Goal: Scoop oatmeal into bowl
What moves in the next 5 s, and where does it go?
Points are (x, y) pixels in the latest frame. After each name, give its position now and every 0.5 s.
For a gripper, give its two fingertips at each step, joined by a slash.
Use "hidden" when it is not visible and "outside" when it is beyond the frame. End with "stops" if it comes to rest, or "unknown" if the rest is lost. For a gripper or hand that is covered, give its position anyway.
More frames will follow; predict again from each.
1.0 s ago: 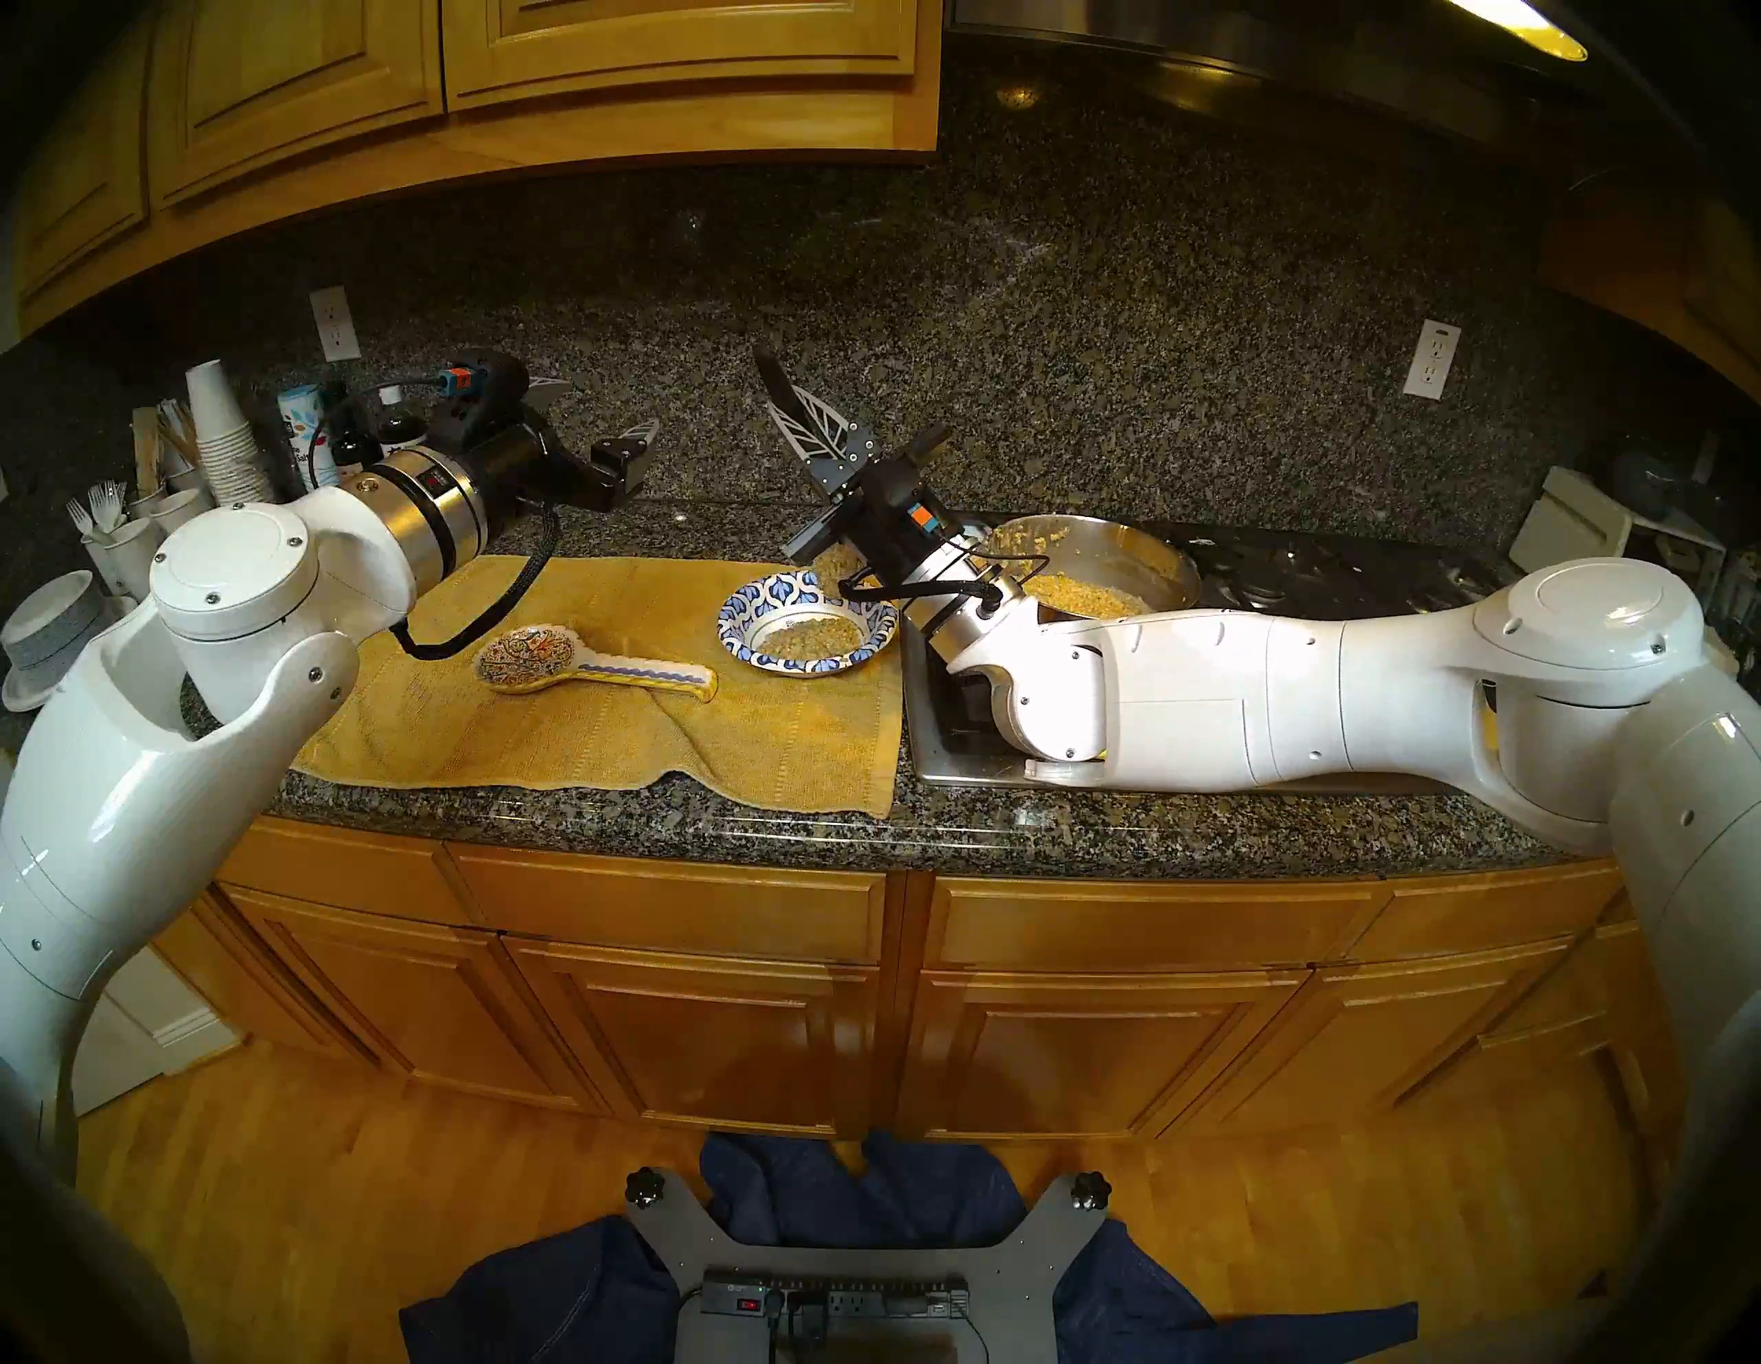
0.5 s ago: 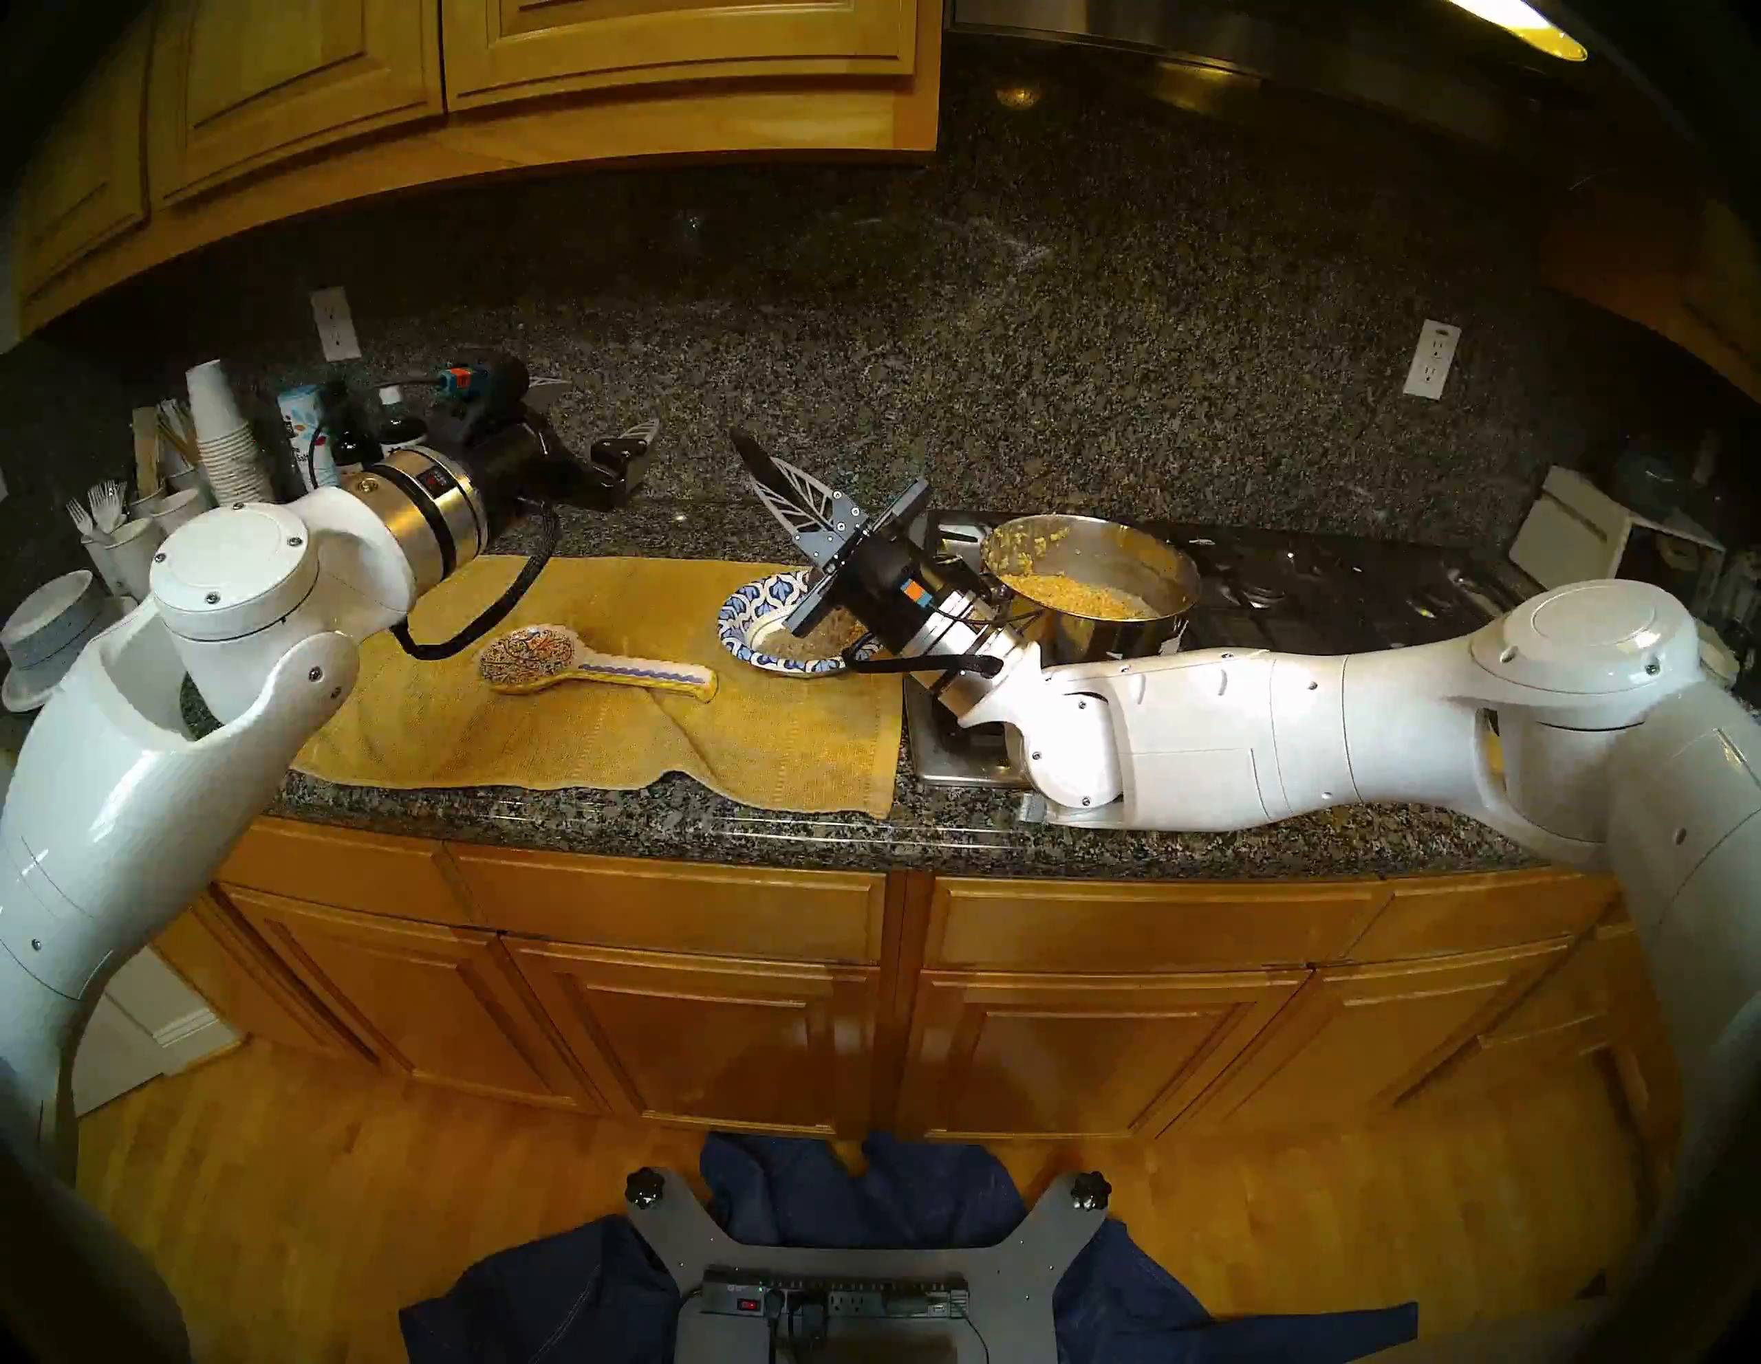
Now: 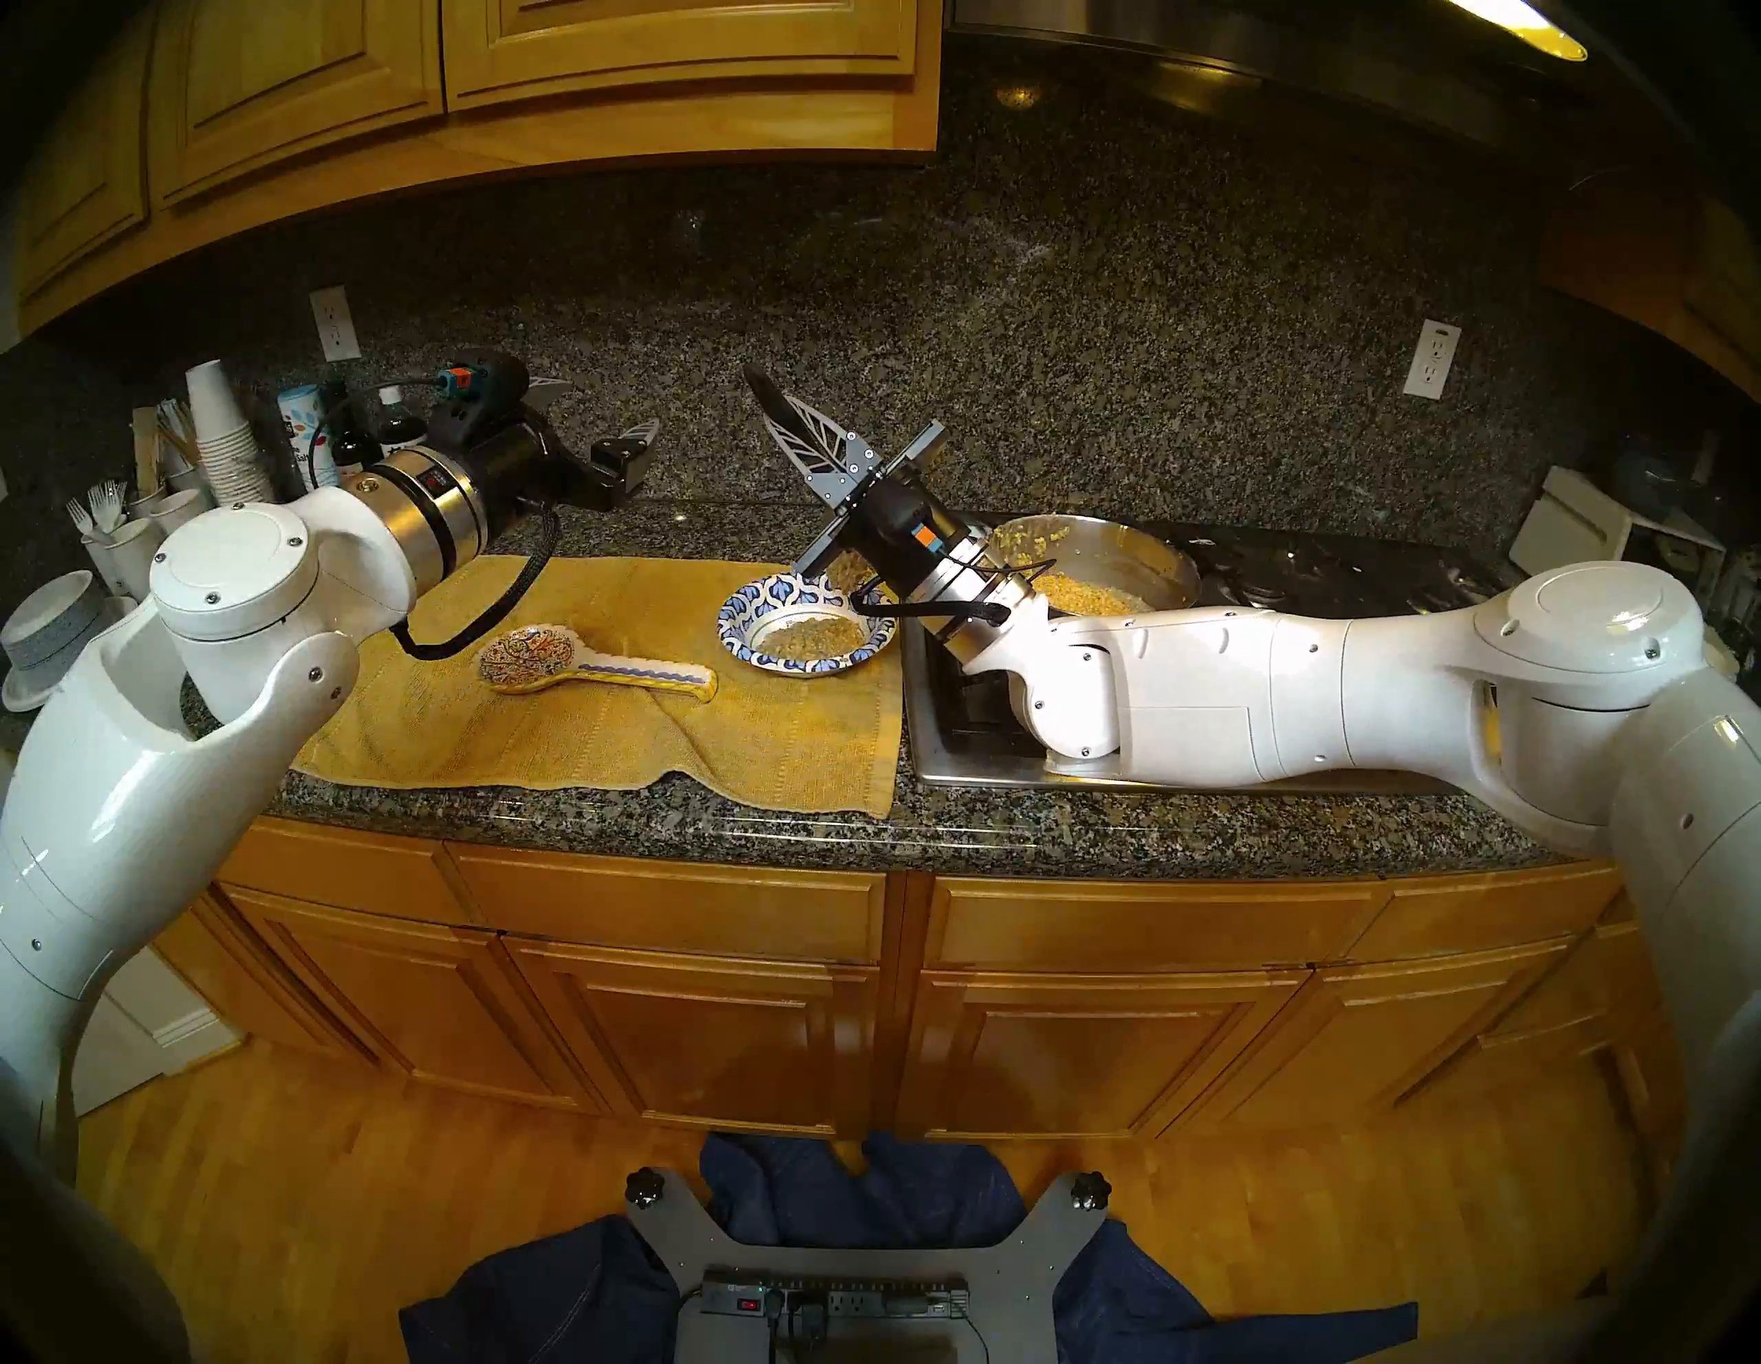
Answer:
metal serving spoon with black handle: (836, 506) (823, 578) (820, 542) (801, 481) (814, 432) (848, 420) (890, 397) (994, 371) (1102, 383) (1149, 458) (1167, 515)
robot's right gripper: (814, 443)/(812, 445) (785, 523)/(783, 525) (801, 491)/(799, 493) (809, 430)/(806, 432) (851, 344)/(848, 344) (899, 342)/(896, 342) (940, 322)/(938, 322) (1057, 285)/(1055, 284) (1174, 298)/(1172, 298) (1225, 392)/(1223, 392) (1230, 467)/(1227, 466)

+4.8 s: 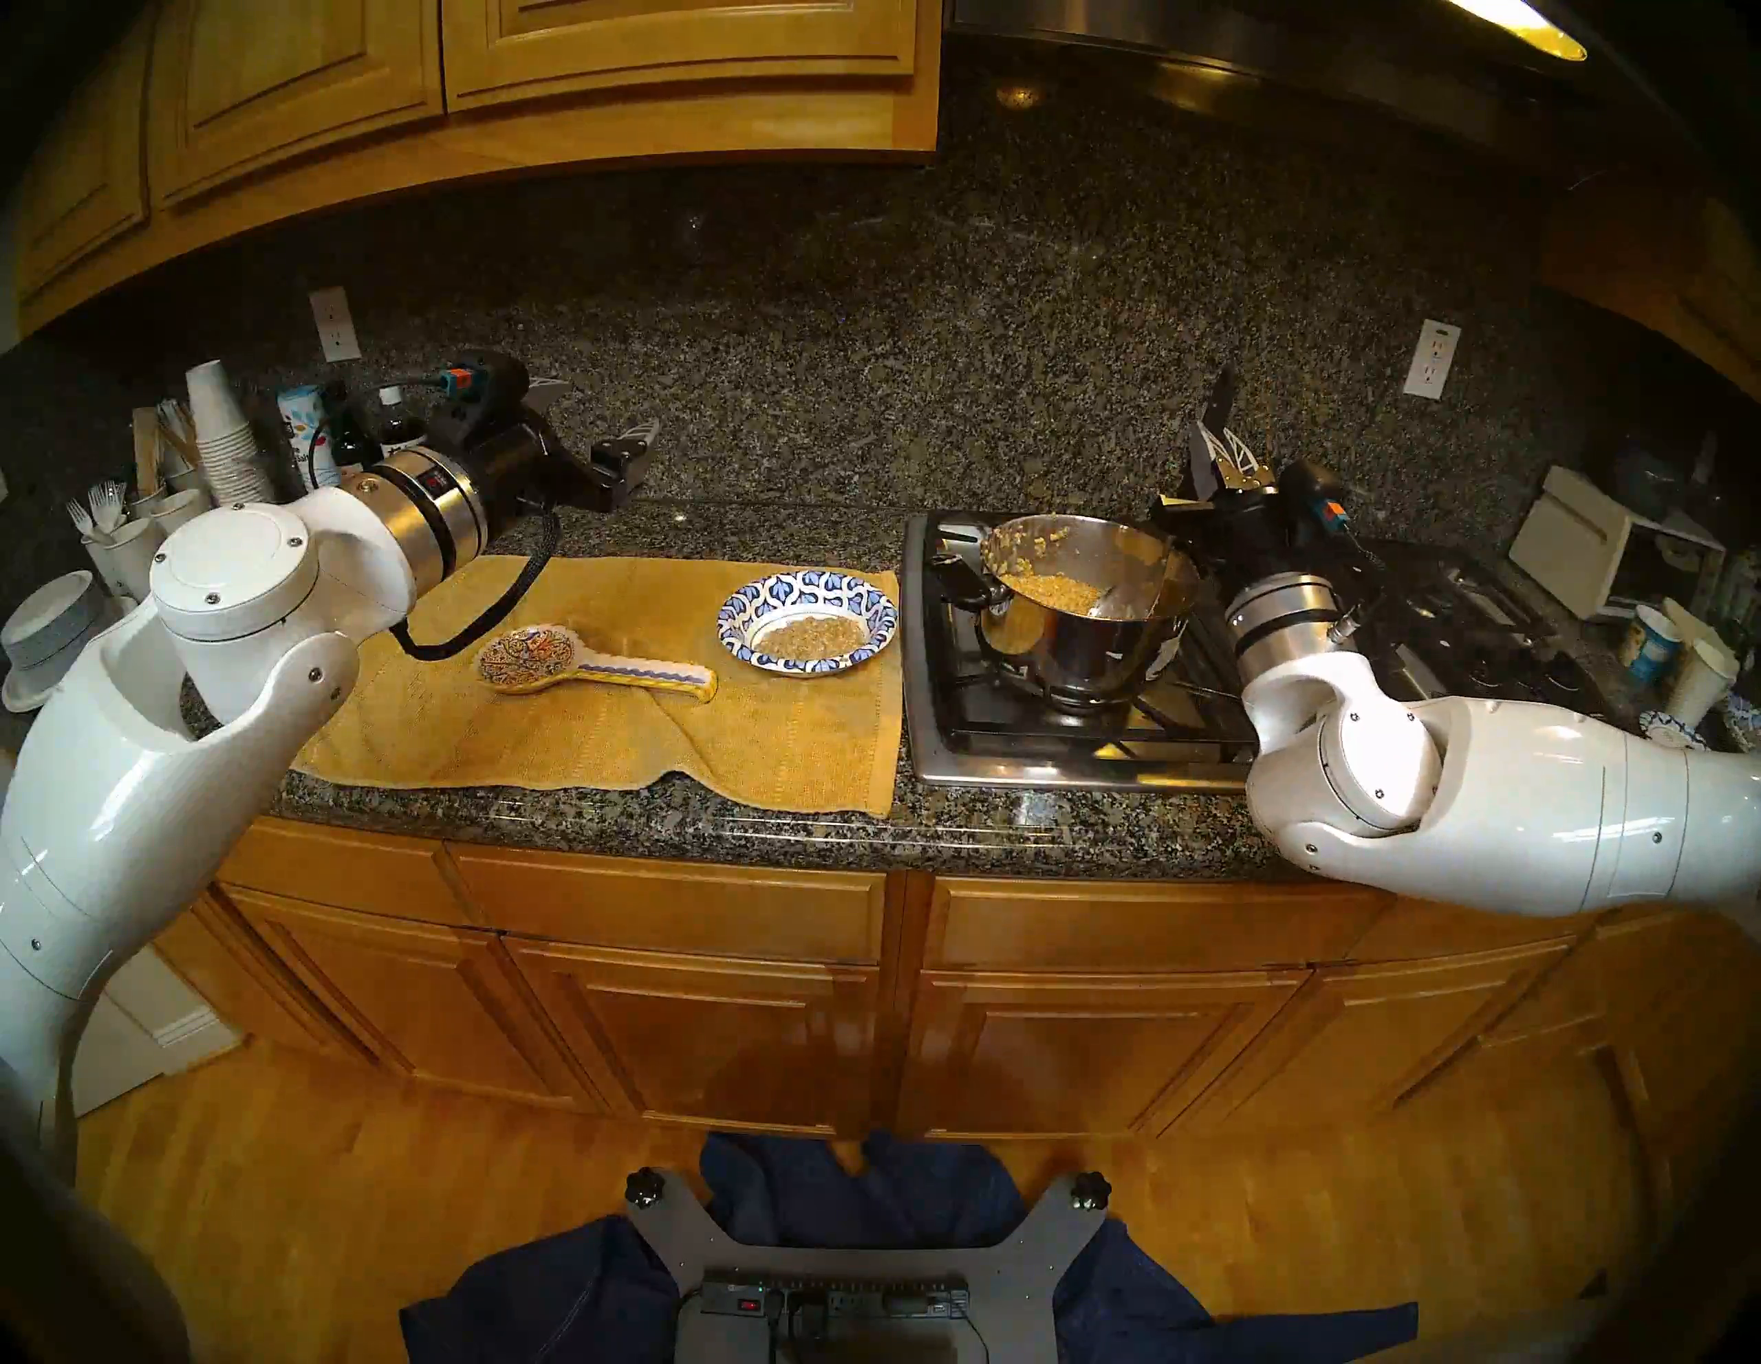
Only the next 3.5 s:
metal serving spoon with black handle: (1169, 511) (1164, 520) (1167, 531) (1183, 550) (1192, 559) stops
robot's right gripper: (1225, 460)/(1222, 460) (1219, 476)/(1217, 475) (1231, 483)/(1205, 467) (1267, 501)/(1241, 482) (1280, 529)/(1255, 509) (1295, 542)/(1262, 515) (1358, 471)/(1314, 427) (1463, 394)/(1421, 316)

